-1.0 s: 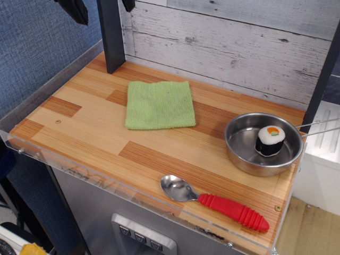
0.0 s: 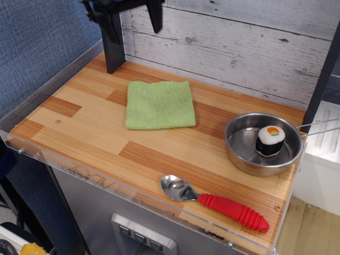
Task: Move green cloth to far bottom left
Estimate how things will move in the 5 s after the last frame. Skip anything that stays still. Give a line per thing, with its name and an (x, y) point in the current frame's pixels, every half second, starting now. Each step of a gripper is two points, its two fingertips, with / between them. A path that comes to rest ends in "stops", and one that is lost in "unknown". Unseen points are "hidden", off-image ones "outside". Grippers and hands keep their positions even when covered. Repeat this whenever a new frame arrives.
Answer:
green cloth: (160, 105) (160, 105) (160, 105) (160, 105) (160, 106) (131, 107) (96, 106) (78, 106) (69, 109) (63, 114) (60, 118)
black robot gripper: (116, 44)/(158, 32) (131, 75)/(170, 67) (137, 97)/(173, 91) (145, 112)/(179, 106) (146, 113)/(178, 106) (118, 114)/(148, 103) (86, 114)/(114, 100) (66, 115)/(95, 99) (56, 117)/(84, 101) (56, 114)/(87, 97) (63, 104)/(96, 88)

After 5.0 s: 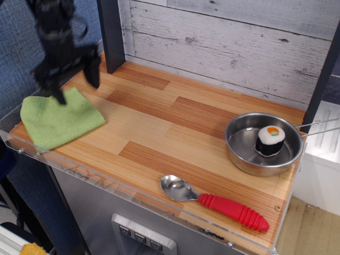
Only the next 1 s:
black robot gripper: (63, 104)/(96, 88) (73, 71)/(107, 54) (57, 17)/(95, 0)

